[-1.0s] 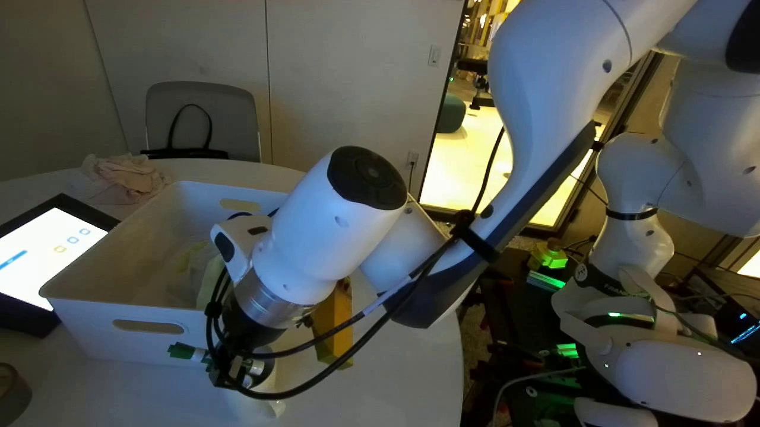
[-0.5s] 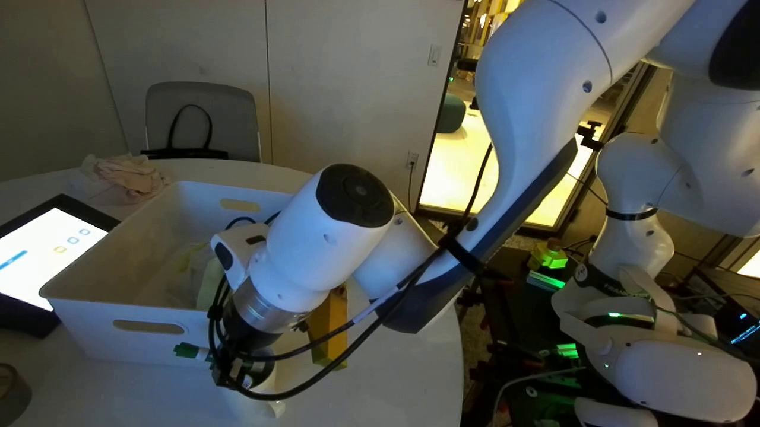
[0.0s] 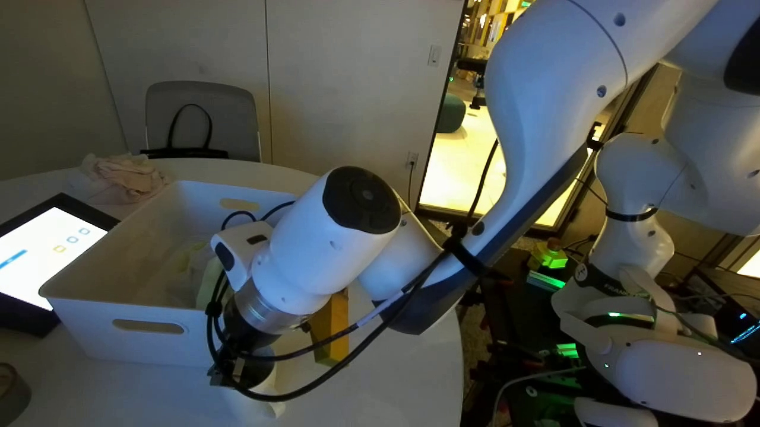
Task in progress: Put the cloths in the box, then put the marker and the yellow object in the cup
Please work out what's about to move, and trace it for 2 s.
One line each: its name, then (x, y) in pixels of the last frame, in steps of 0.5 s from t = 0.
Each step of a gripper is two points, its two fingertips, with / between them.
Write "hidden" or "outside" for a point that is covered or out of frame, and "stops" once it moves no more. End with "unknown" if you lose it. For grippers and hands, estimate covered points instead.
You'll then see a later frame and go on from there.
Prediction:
gripper: (224, 341)/(215, 373) (244, 319)/(237, 383) (342, 293)/(361, 348) (436, 241)/(460, 283) (515, 258)/(540, 292)

